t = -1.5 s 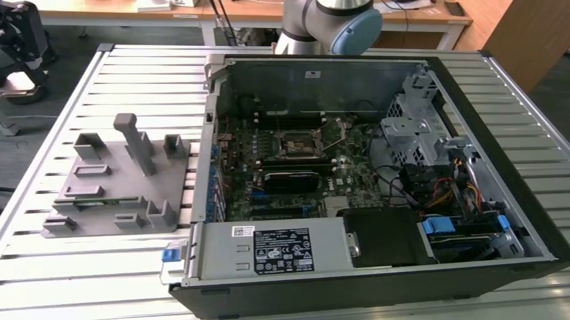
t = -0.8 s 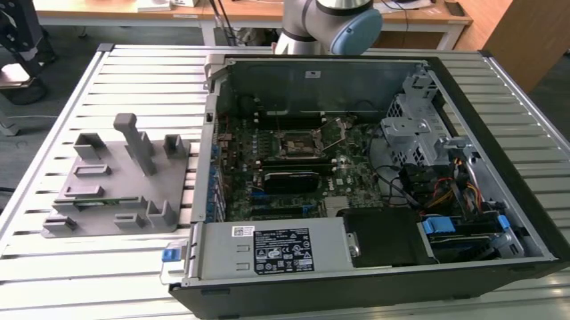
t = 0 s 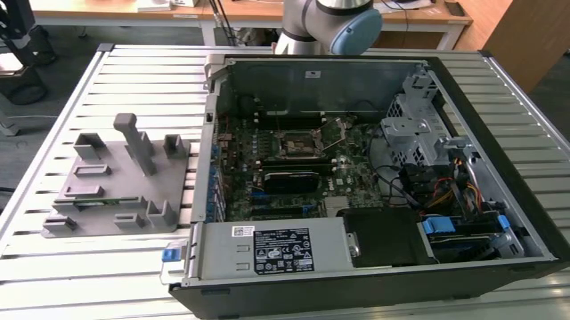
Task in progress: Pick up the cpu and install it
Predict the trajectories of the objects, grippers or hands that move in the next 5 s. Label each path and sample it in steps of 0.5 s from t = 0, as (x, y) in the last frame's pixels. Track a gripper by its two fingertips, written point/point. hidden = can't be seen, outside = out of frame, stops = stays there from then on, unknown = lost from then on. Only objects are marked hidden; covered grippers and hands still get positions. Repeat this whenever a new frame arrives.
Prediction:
square silver CPU: (6, 65) (13, 65) (19, 64) (26, 64) (33, 64) (42, 64) (49, 64) (54, 63) (59, 63) (64, 63) (69, 63)
gripper: (33, 72)/outside (37, 72)/(1, 73) (43, 72)/(8, 73) (53, 72)/(17, 73) (62, 72)/(26, 73) (70, 71)/(35, 73) (77, 71)/(42, 73) (81, 71)/(47, 72) (86, 70)/(51, 72) (90, 70)/(56, 72) (94, 70)/(60, 71)

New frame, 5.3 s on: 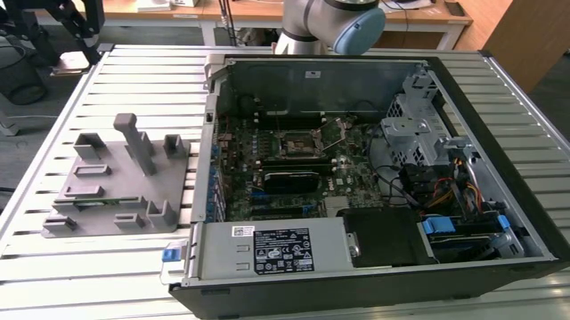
square silver CPU: (71, 62) (75, 62) (79, 62) (83, 62) (87, 62) (91, 61) (95, 61) (100, 61) (104, 61) (110, 61) (114, 61)
gripper: (97, 70)/(63, 71) (100, 69)/(66, 71) (104, 69)/(70, 71) (108, 69)/(74, 70) (111, 69)/(77, 70) (115, 69)/(81, 70) (119, 69)/(85, 70) (123, 68)/(89, 70) (128, 68)/(94, 70) (132, 68)/(99, 70) (137, 68)/(103, 70)

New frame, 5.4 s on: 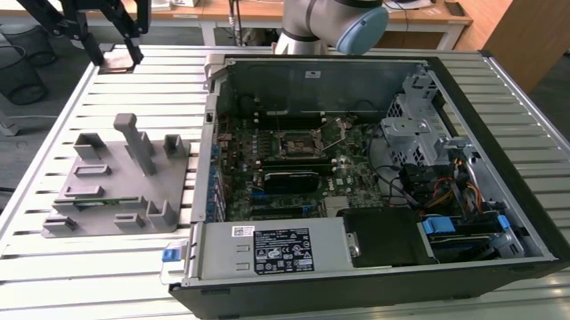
square silver CPU: (118, 61) (121, 61) (126, 60) (133, 61) (143, 61) (155, 62) (168, 62) (180, 62) (190, 62) (198, 62) (205, 62)
gripper: (140, 68)/(106, 70) (144, 68)/(111, 70) (148, 68)/(115, 70) (155, 69)/(122, 70) (164, 69)/(132, 70) (181, 69)/(149, 70) (191, 69)/(160, 70) (201, 69)/(169, 70) (209, 69)/(177, 70) (217, 69)/(185, 70) (224, 69)/(192, 70)

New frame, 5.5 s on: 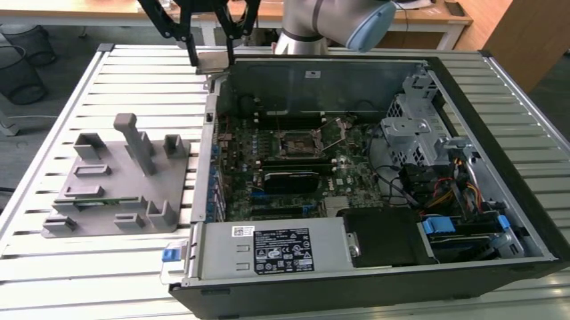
square silver CPU: (213, 62) (220, 62) (227, 62) (235, 62) (242, 62) (249, 62) (257, 62) (268, 61) (274, 60) (284, 59) (290, 58)
gripper: (230, 68)/(199, 70) (238, 68)/(207, 70) (245, 68)/(214, 70) (252, 68)/(222, 70) (259, 68)/(229, 70) (266, 68)/(236, 70) (274, 68)/(244, 70) (283, 67)/(253, 68) (289, 66)/(260, 67) (298, 64)/(269, 65) (303, 63)/(274, 64)

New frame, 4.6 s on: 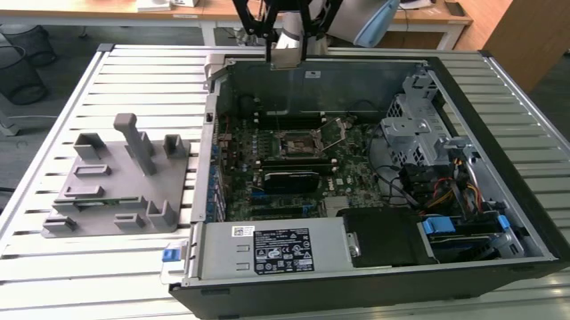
square silver CPU: (286, 59) (291, 58) (296, 57) (299, 57) (303, 56) stops
gripper: (299, 64)/(270, 65) (304, 63)/(275, 64) (310, 62)/(282, 63) (314, 62)/(286, 63) (317, 62)/(289, 63) (318, 62)/(290, 63) stops

